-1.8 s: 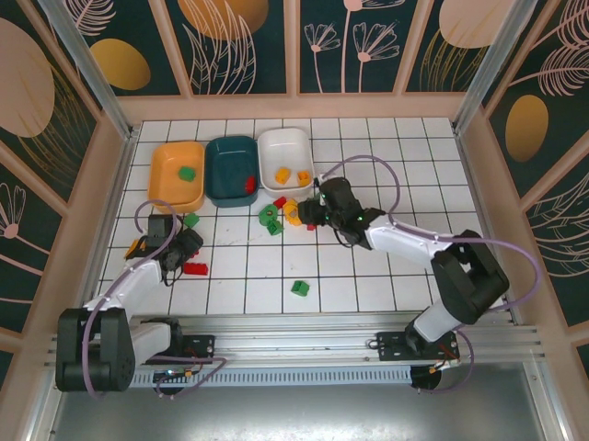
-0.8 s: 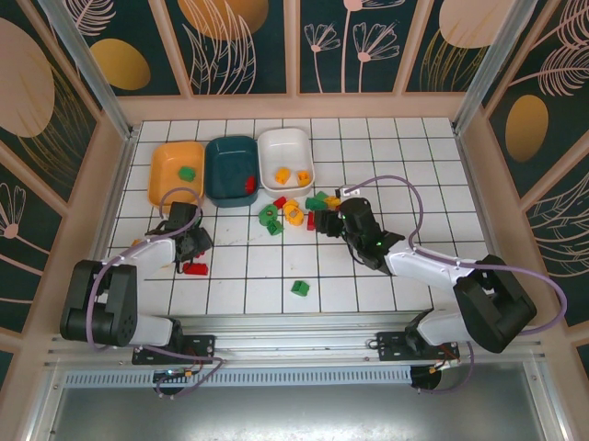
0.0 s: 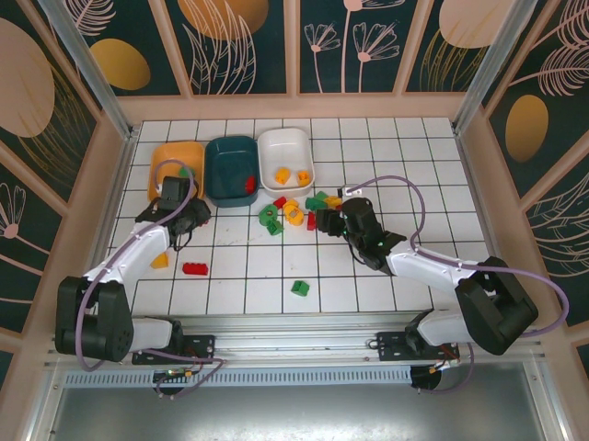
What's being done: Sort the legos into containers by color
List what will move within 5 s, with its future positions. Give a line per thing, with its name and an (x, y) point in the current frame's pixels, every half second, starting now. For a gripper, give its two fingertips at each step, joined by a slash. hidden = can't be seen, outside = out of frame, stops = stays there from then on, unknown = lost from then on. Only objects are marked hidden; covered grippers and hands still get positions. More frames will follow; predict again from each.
small red lego brick: (202, 220) (225, 171) (239, 189) stops
long red lego brick: (195, 268) (195, 268) (195, 268) (195, 268) (195, 268) (197, 256) (198, 244) (200, 232) (212, 214) (224, 196) (236, 177)
robot's left gripper: (195, 215)/(202, 211) (219, 165)/(225, 162) (219, 173)/(241, 162) (179, 215)/(205, 200) (189, 264)/(205, 244) (194, 283)/(205, 259) (195, 277)/(200, 263) (201, 232)/(201, 231) (231, 166)/(233, 164) (219, 167)/(242, 156) (261, 213)/(278, 213)

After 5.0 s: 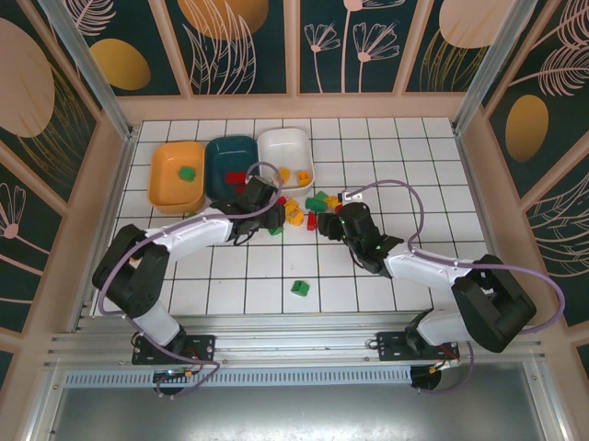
rounded green lego piece: hidden hidden hidden hidden (269, 217) hidden hidden hidden hidden (185, 195) (185, 195)
robot's left gripper: (261, 212)/(278, 213) (261, 210)/(278, 213) (263, 208)/(278, 211) (263, 217)/(279, 219) (262, 201)/(282, 204) (261, 210)/(279, 214) (265, 213)/(276, 215) (242, 186)/(254, 187) (180, 184)/(189, 178) (173, 189)/(197, 172) (179, 227)/(200, 209)
robot's right gripper: (324, 215)/(343, 214) (324, 215)/(343, 214) (324, 215)/(343, 214) (323, 215)/(342, 214) (323, 216)/(342, 214) (323, 215)/(343, 214) (323, 215)/(343, 214) (323, 216)/(342, 214) (322, 216)/(341, 214) (324, 214)/(345, 212) (311, 221)/(331, 219)

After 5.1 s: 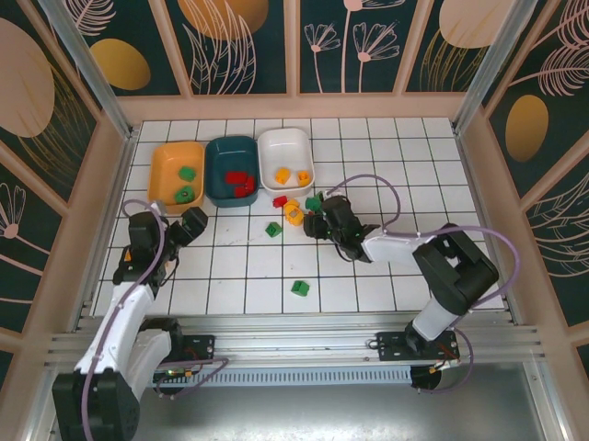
narrow red lego brick: (311, 220) (311, 220) (307, 216) (271, 200) (235, 185) (236, 186) (236, 186) (236, 186) (236, 186) hidden hidden
small green lego brick: (273, 230) (273, 230) (273, 230) (273, 230) (273, 230) (273, 230) hidden hidden (241, 214) (195, 187) (184, 186)
robot's left gripper: (179, 231)/(201, 213) (184, 239)/(204, 222) (181, 240)/(200, 222) (176, 256)/(191, 232) (176, 255)/(191, 231) (191, 263)/(201, 240) (192, 259)/(201, 238) (191, 259)/(201, 237) (171, 242)/(187, 217) (163, 238)/(180, 213) (163, 235)/(181, 210)
robot's right gripper: (309, 220)/(328, 218) (307, 224)/(322, 223) (307, 218)/(313, 217) (246, 183)/(252, 182) (239, 183)/(252, 179) (268, 210)/(285, 205) (270, 234)/(284, 229) (270, 229)/(278, 226) (238, 214)/(245, 211) (195, 192)/(201, 189) (184, 185)/(201, 174)

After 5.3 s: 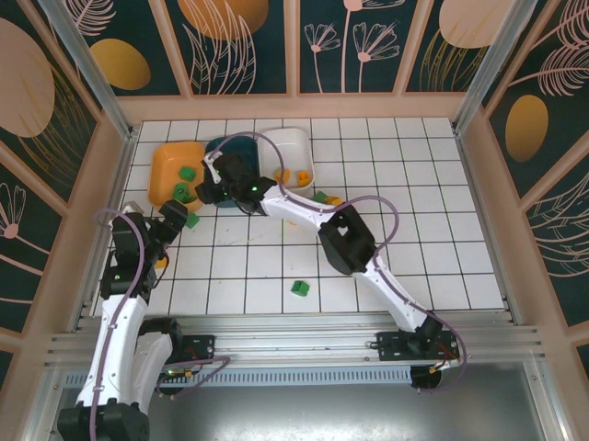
square yellow lego brick: (159, 260) (159, 260) (159, 260) (157, 254) (198, 243) (213, 239) (220, 237) (227, 236) stops
robot's left gripper: (162, 230)/(178, 207) (152, 260)/(161, 227) (151, 255)/(156, 225) (150, 250)/(155, 227) (189, 238)/(196, 216) (205, 227)/(220, 208) (209, 254)/(224, 238) (217, 246)/(232, 231) (222, 249)/(235, 226) (228, 249)/(236, 225) (225, 246)/(230, 231)
robot's right gripper: (201, 188)/(217, 179) (252, 182)/(271, 175) (271, 194)/(289, 188) (266, 190)/(285, 184) (266, 189)/(285, 182) (288, 195)/(308, 188) (314, 202)/(333, 198) stops

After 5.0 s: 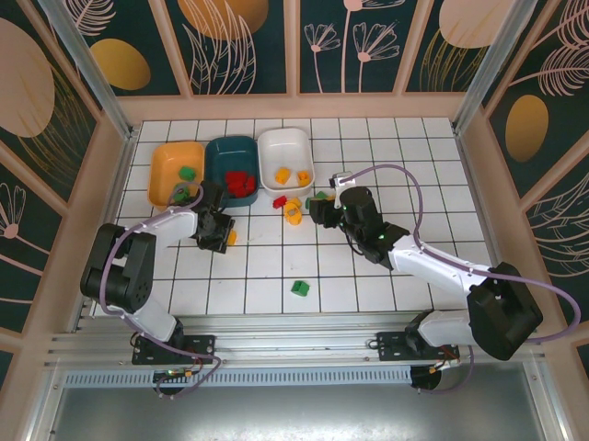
square yellow lego brick: (228, 237) (251, 213) (274, 189) (297, 164) stops
chunky red lego brick: hidden hidden hidden hidden hidden (162, 240) (162, 239) (163, 238) (166, 236) (193, 195) (223, 174)
robot's left gripper: (226, 246)/(230, 232) (241, 208)/(245, 199) (283, 168)/(290, 161) (263, 161)/(281, 146) (132, 252)/(138, 217) (151, 259)/(163, 234) (156, 253)/(165, 230) (161, 246)/(166, 226) (165, 241)/(167, 231) (186, 204)/(190, 195) (232, 168)/(238, 161)

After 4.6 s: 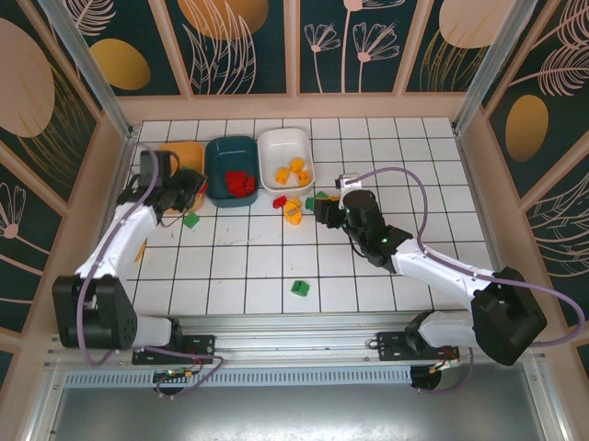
chunky red lego brick: (200, 186) (229, 171) (246, 162) stops
square green lego brick: (190, 220) (190, 220) (190, 220) hidden hidden hidden hidden (219, 231) (219, 231) (221, 234) (227, 246)
robot's left gripper: (197, 191)/(201, 182) (234, 169)/(241, 163) (213, 173)/(231, 158) (178, 219)/(195, 211) (185, 219)/(203, 215) (185, 221)/(204, 217) (190, 218)/(208, 213) (212, 229)/(230, 223) (208, 222)/(230, 219) (217, 227)/(236, 224) (227, 241)/(244, 237)

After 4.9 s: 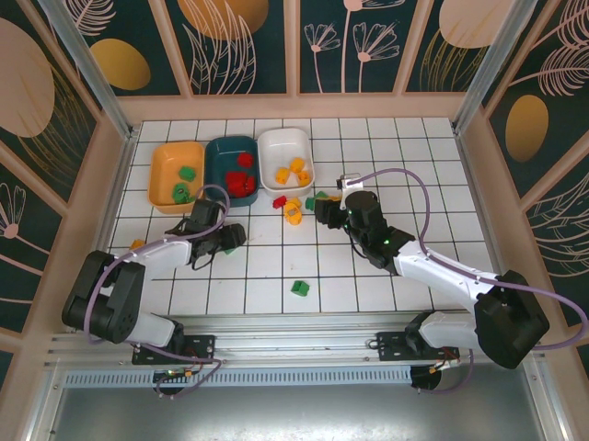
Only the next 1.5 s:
robot's left gripper: (224, 239)/(241, 235) (227, 251)/(244, 248) (236, 247)/(246, 247) (228, 215)/(237, 214)

